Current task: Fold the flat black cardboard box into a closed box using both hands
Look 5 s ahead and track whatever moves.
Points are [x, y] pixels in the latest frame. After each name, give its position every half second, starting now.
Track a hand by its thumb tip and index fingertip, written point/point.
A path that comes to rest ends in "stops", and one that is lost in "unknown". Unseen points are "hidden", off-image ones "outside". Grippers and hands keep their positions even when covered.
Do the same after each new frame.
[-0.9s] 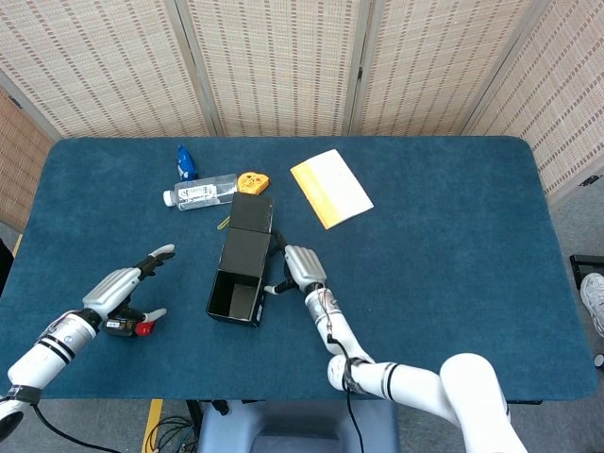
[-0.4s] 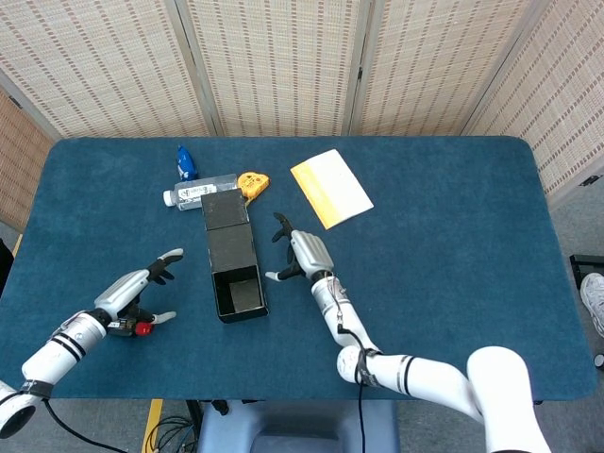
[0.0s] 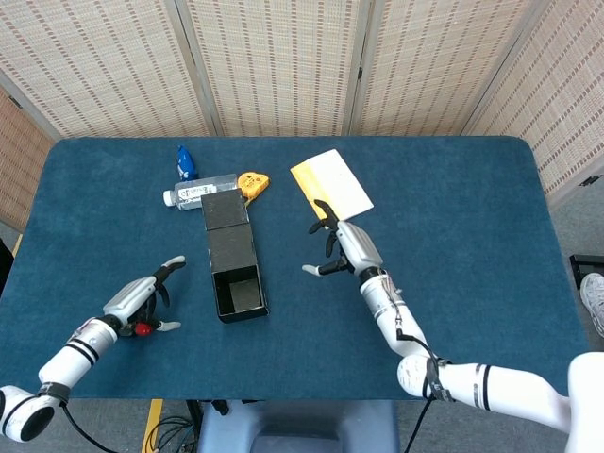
black cardboard box: [234, 258] [234, 258] [234, 258] [233, 254] [234, 247] [244, 252] [263, 266] [256, 281] [256, 308] stops
left hand: [180, 325]/[185, 259] [205, 328]/[204, 266] [222, 323]/[212, 264] [232, 319]/[213, 265] [234, 309]/[213, 263] [232, 322]/[218, 268] [244, 335]/[237, 277] [240, 328]/[235, 272] [232, 321]/[238, 265] stops
right hand: [302, 267]/[314, 200] [313, 266]/[327, 198] [318, 266]/[333, 198] [325, 264]/[341, 197] [324, 268]/[341, 204] [304, 274]/[316, 227] [285, 258]/[289, 225] [271, 286]/[264, 240] [268, 310]/[244, 248] [249, 314]/[232, 252] [251, 319]/[240, 257]

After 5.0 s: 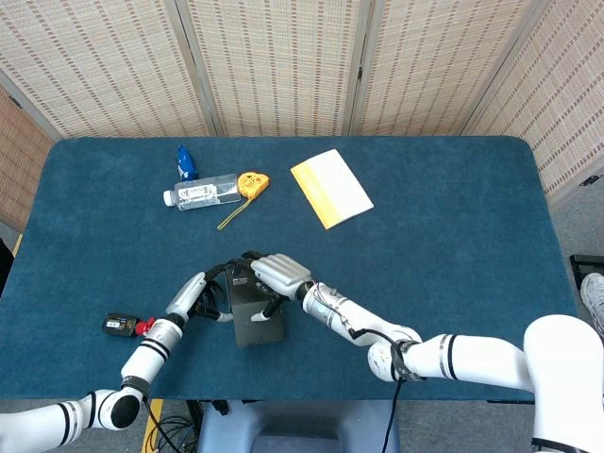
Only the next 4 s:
left hand: [233, 316]/[234, 263] [230, 327]/[234, 271] [233, 331]/[233, 266] [211, 328]/[209, 262] [193, 319]/[188, 252] [185, 318]/[180, 250] [182, 315]/[176, 246] [160, 306]/[145, 234] [130, 300]/[107, 225]
right hand: [251, 319]/[240, 257] [257, 323]/[242, 260] [260, 323]/[237, 277] [262, 325]/[234, 285] [263, 317]/[235, 291] [258, 315]/[236, 294] [259, 312]/[238, 291] [323, 290]/[308, 269] [407, 271]/[403, 251]

